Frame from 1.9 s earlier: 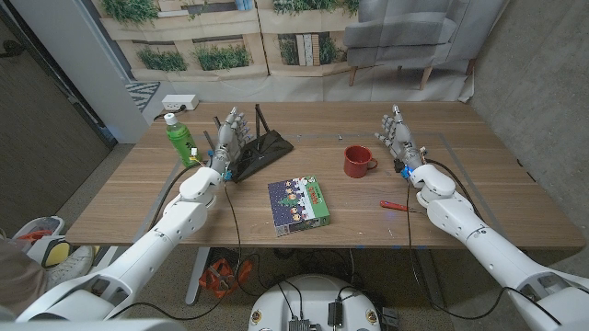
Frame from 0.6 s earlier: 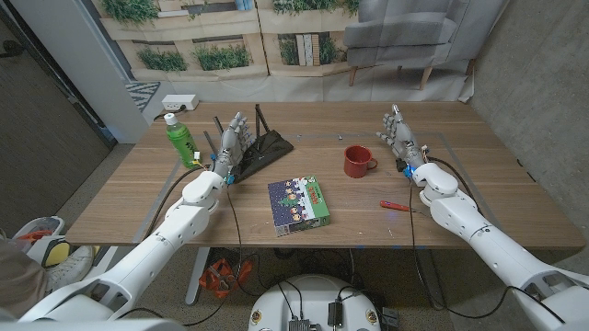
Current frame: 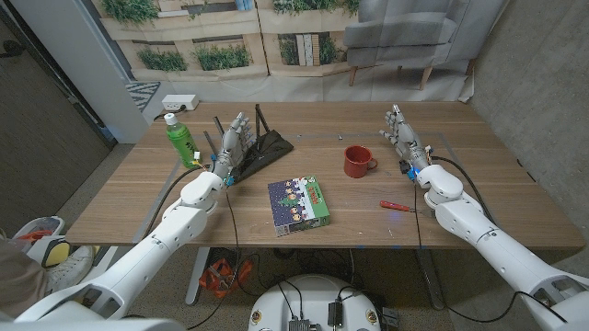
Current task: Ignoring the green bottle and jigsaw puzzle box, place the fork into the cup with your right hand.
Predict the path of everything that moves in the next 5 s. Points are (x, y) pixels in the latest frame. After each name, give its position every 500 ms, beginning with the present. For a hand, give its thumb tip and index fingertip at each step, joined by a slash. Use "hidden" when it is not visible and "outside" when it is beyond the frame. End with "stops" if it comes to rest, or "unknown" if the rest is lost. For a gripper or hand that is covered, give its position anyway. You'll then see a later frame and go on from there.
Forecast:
left robot hand: (242, 112)/(248, 118) (245, 114)/(250, 119) (247, 115)/(251, 120) (249, 116)/(252, 120) (250, 116)/(252, 120) (251, 116)/(253, 120) (253, 115)/(255, 118) stops
right robot hand: (395, 105)/(387, 113) (391, 108)/(387, 114) (388, 112)/(388, 115) (384, 114)/(388, 113) (381, 116)/(388, 111) (378, 118)/(388, 110) (378, 120)/(390, 110) (379, 123)/(391, 111) (378, 126)/(391, 112) (379, 130)/(392, 114) (380, 134)/(394, 116)

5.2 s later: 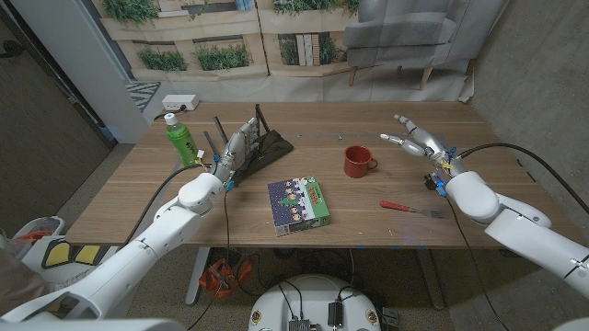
right robot hand: (380, 135)/(395, 116) (379, 139)/(393, 118) (379, 143)/(392, 120) (380, 144)/(393, 121) (380, 146)/(393, 122) (380, 148)/(393, 124) (380, 151)/(392, 126) (380, 153)/(392, 128) (381, 156)/(392, 131) (381, 159)/(392, 133) (382, 163)/(392, 135)

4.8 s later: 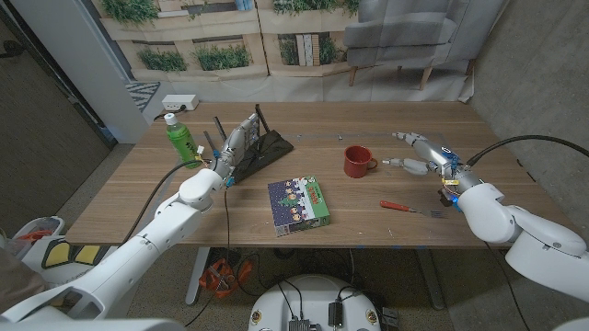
right robot hand: (382, 161)/(392, 134) (382, 165)/(391, 137) (381, 170)/(389, 141) (378, 172)/(386, 143) (377, 175)/(385, 145) (377, 180)/(385, 150) (378, 185)/(386, 154) (378, 189)/(387, 159) (379, 191)/(387, 160) (379, 193)/(387, 163) (380, 197)/(386, 166)

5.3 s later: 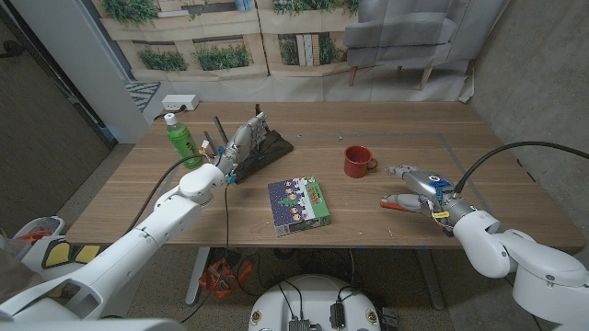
right robot hand: (381, 199)/(386, 168) (383, 202)/(387, 171) (386, 205)/(388, 173) (388, 206)/(388, 176) (389, 208)/(389, 178) (389, 210)/(389, 181) (389, 212)/(388, 184) (389, 213)/(387, 186) (389, 214)/(386, 189) (388, 214)/(385, 190) (387, 214)/(383, 192)

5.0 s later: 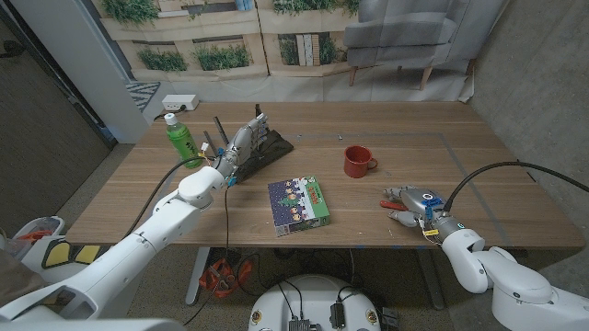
fork with red handle: (411, 210) (411, 210) (412, 211) (413, 208) (414, 205) (414, 201) (413, 194) (412, 187) (408, 180) (405, 172) (401, 165)
right robot hand: (387, 214)/(383, 192) (389, 214)/(383, 194) (389, 213)/(381, 195) (391, 211)/(381, 195) (392, 207)/(382, 193) (392, 200)/(383, 185) (391, 192)/(382, 176) (391, 185)/(380, 169) (388, 178)/(377, 162) (386, 171)/(375, 154) (382, 163)/(372, 145)

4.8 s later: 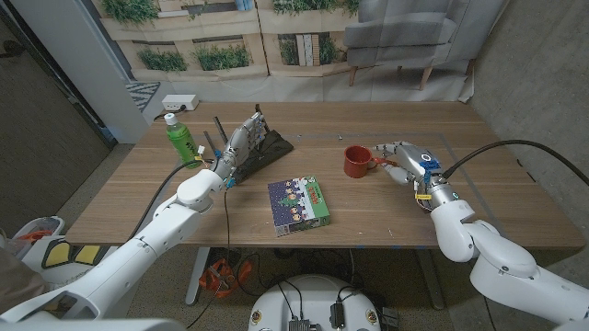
fork with red handle: (402, 167) (399, 161) (396, 155) (393, 151) (392, 147) (387, 142) (381, 137) (375, 135) (369, 135) (366, 138) (367, 142)
right robot hand: (383, 165)/(373, 148) (380, 158)/(370, 140) (376, 151)/(369, 132) (374, 146)/(368, 126) (371, 140)/(367, 120) (367, 135)/(363, 114) (361, 131)/(357, 109) (355, 128)/(352, 106) (349, 128)/(346, 107) (347, 131)/(344, 109) (347, 134)/(345, 113)

